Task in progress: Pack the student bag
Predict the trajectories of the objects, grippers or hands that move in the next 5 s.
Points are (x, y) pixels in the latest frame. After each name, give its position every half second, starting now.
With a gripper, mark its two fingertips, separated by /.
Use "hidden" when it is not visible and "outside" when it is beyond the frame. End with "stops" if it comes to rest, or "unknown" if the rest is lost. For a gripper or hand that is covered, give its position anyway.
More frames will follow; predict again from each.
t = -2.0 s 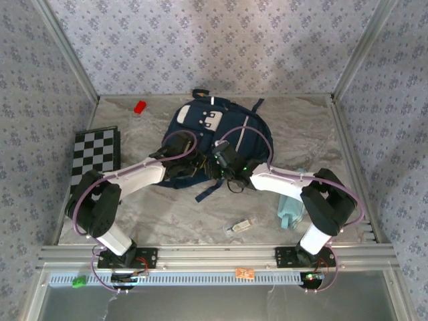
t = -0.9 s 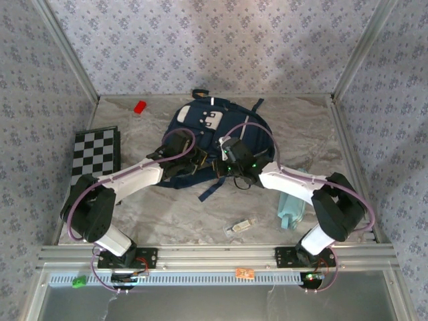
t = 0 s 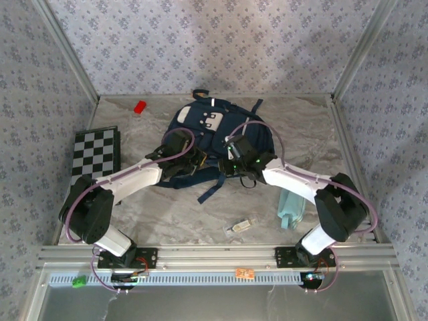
navy blue backpack: (217, 139) (216, 139) (215, 139) (211, 137) (210, 135) (210, 134) (209, 134) (205, 137) (203, 138) (217, 140) (225, 140)
left gripper: (205, 159)/(203, 162) (204, 159)/(202, 162) (203, 158)/(201, 161) (187, 147)/(185, 150) (183, 139)/(174, 151) (201, 153)/(191, 168) (215, 167)/(209, 177) (204, 167)/(202, 170) (188, 159)/(186, 163) (183, 146)/(181, 149) (189, 145)/(186, 148)
right gripper: (219, 164)/(221, 168) (217, 165)/(219, 169) (217, 167)/(218, 171) (229, 173)/(230, 177) (224, 174)/(224, 178) (220, 174)/(221, 178) (219, 174)/(220, 178) (229, 172)/(230, 176) (236, 172)/(236, 176) (224, 179)/(226, 184) (216, 184)/(217, 188)

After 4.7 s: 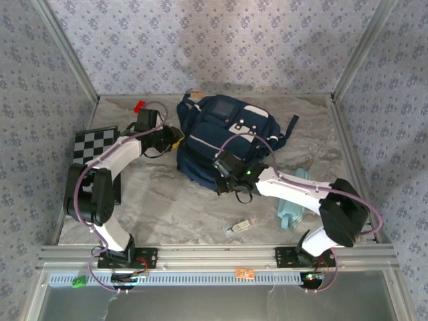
navy blue backpack: (225, 140) (225, 140) (225, 140) (225, 140) (223, 142) (217, 143) (216, 143) (215, 144) (215, 144) (213, 144) (210, 143)
left gripper: (184, 138)/(181, 142) (192, 149)/(190, 152) (200, 160)/(198, 163) (209, 171)/(207, 174) (195, 164)/(193, 168) (183, 164)/(181, 168) (188, 167)/(185, 171) (196, 169)/(193, 174) (204, 172)/(200, 177) (205, 166)/(202, 171) (203, 157)/(203, 163)
right gripper: (217, 185)/(218, 189) (215, 183)/(216, 187) (214, 182)/(215, 186) (212, 181)/(213, 185) (221, 181)/(222, 185) (237, 172)/(237, 176) (235, 164)/(236, 168) (228, 157)/(230, 161) (222, 149)/(223, 155) (216, 145)/(218, 150) (211, 141)/(213, 145)

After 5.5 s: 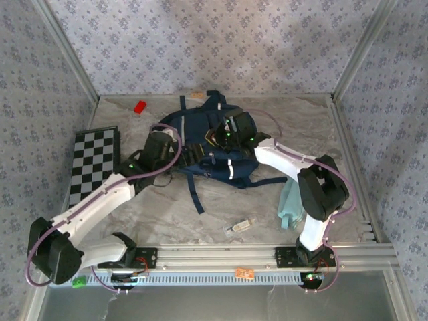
navy blue backpack: (208, 142) (207, 142) (207, 142) (207, 142) (207, 142) (207, 142) (207, 142) (208, 142) (209, 142) (213, 142) (218, 142)
left gripper: (202, 148)/(203, 155) (206, 152)/(206, 158) (210, 155)/(209, 162) (211, 159)/(210, 166) (207, 161)/(205, 169) (210, 154)/(208, 160) (207, 153)/(204, 159) (196, 154)/(194, 159) (195, 154)/(193, 159) (191, 154)/(189, 158) (196, 156)/(194, 161)
right gripper: (206, 137)/(209, 140) (207, 136)/(209, 139) (207, 134)/(210, 138) (208, 133)/(211, 137) (210, 130)/(212, 134) (211, 130)/(213, 134) (211, 131)/(213, 135) (211, 132)/(213, 136) (211, 132)/(214, 136) (215, 132)/(218, 136) (220, 129)/(223, 133)

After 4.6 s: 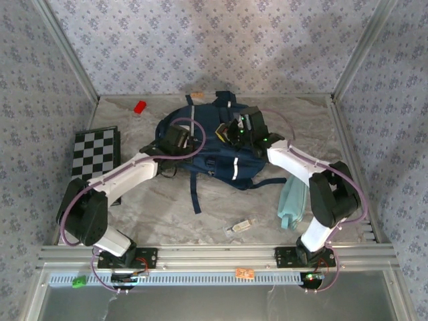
navy blue backpack: (213, 142) (219, 142) (209, 139) (204, 138) (203, 138) (204, 139) (208, 141) (210, 142) stops
left gripper: (191, 154)/(189, 158) (198, 157)/(196, 161) (212, 162)/(210, 166) (212, 161)/(210, 165) (208, 160)/(206, 165) (201, 163)/(199, 167) (196, 167)/(194, 171) (200, 170)/(198, 173) (203, 171)/(201, 174) (206, 169)/(204, 172) (207, 166)/(205, 170)
right gripper: (216, 132)/(219, 136) (221, 128)/(224, 132) (222, 118)/(231, 126) (217, 132)/(227, 143) (213, 145)/(220, 154) (218, 146)/(222, 150) (229, 148)/(234, 154) (229, 153)/(237, 165) (217, 156)/(225, 169) (220, 155)/(225, 164) (227, 154)/(230, 158)

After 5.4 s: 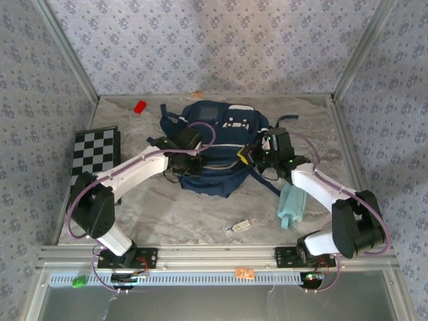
navy blue backpack: (218, 146) (229, 142) (229, 141) (229, 141) (231, 147) stops
left gripper: (201, 165)/(199, 169) (224, 165)/(223, 169) (231, 161)/(229, 165) (229, 164)/(228, 168) (215, 165)/(213, 169) (202, 154)/(201, 159) (199, 154)/(198, 159) (204, 160)/(203, 168) (217, 173)/(216, 179) (223, 173)/(219, 181) (227, 171)/(221, 180)
right gripper: (237, 154)/(241, 159) (253, 138)/(259, 148) (235, 154)/(241, 165) (235, 157)/(238, 161) (247, 159)/(251, 164) (247, 157)/(250, 162) (248, 156)/(253, 162) (265, 175)/(283, 187) (274, 200)/(297, 213) (278, 202)/(297, 214) (283, 197)/(295, 205)

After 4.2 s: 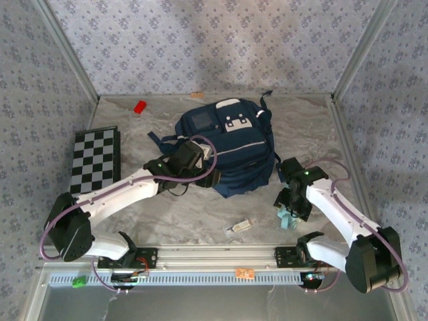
light teal pencil case: (294, 199) (293, 193) (293, 188) (293, 185) (293, 184) (295, 183) (288, 183) (283, 193) (278, 209) (272, 227) (272, 224)
left gripper: (220, 175)/(218, 181) (224, 172)/(220, 180) (228, 170)/(222, 179) (232, 168)/(226, 176) (237, 165)/(233, 169) (235, 153)/(231, 155) (238, 132)/(236, 135) (236, 121)/(234, 124) (233, 115)/(231, 119) (233, 116)/(232, 120) (234, 119)/(233, 123)
right gripper: (276, 206)/(298, 219) (280, 200)/(296, 210) (285, 194)/(294, 201) (290, 189)/(294, 194) (293, 187)/(297, 191) (297, 179)/(300, 183) (297, 170)/(300, 174) (292, 149)/(295, 153) (284, 138)/(290, 144) (274, 173)/(292, 185) (271, 204)/(288, 213)

